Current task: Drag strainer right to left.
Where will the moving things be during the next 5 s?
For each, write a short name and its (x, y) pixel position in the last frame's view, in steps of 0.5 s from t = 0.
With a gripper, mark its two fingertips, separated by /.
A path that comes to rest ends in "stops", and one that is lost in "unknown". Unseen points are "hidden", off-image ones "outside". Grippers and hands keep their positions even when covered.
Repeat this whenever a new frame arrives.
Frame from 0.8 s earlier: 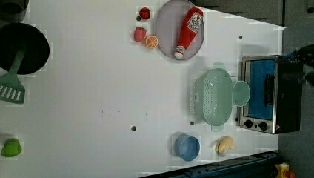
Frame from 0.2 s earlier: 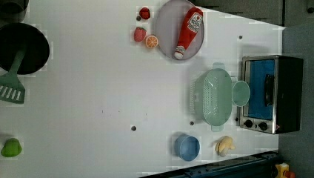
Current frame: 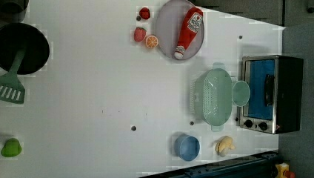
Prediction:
green oval strainer: (212, 97) (212, 97) (212, 97) (212, 97) (211, 97) (203, 97) (185, 101) (171, 102) (160, 101) (143, 99) (125, 98)
black robot gripper: outside (241, 96)/(248, 117) (223, 86)/(228, 106) (208, 85)/(210, 105) (202, 86)/(204, 106) (194, 86)/(196, 105) (173, 90)/(176, 111) (159, 88)/(162, 110) (144, 85)/(148, 107) (125, 83)/(127, 107) (107, 83)/(108, 108)

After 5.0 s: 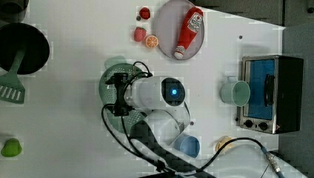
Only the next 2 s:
green oval strainer: (126, 97) (119, 100) (113, 103) stops
black robot gripper: (106, 83)/(107, 108) (112, 90)/(118, 116) (117, 97)/(127, 123) outside outside

